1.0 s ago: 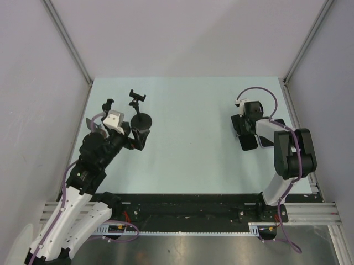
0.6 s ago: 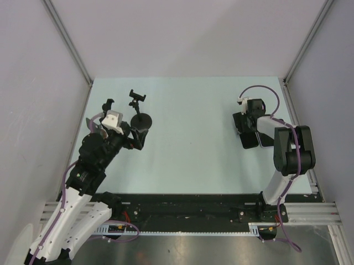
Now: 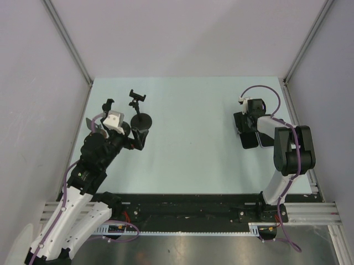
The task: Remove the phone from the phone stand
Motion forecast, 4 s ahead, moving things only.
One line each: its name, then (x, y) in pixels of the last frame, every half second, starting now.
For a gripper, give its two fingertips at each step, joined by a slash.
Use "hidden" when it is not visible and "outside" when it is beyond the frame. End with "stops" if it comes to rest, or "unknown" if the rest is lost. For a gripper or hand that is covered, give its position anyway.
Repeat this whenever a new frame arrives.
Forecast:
robot's left gripper: (128, 123)/(147, 129) (128, 123)/(147, 129) (128, 124)/(148, 130) (128, 124)/(148, 130) (126, 123)/(146, 129) (92, 125)/(115, 123) (76, 140)/(98, 132) (74, 142)/(94, 132) (71, 143)/(90, 132)
robot's right gripper: (240, 130)/(253, 127) (239, 130)/(254, 127) (240, 130)/(256, 126) (244, 130)/(260, 125) (246, 110)/(266, 108) (267, 96)/(292, 100) (286, 130)/(311, 138) (289, 132)/(312, 143) (289, 132)/(312, 143)

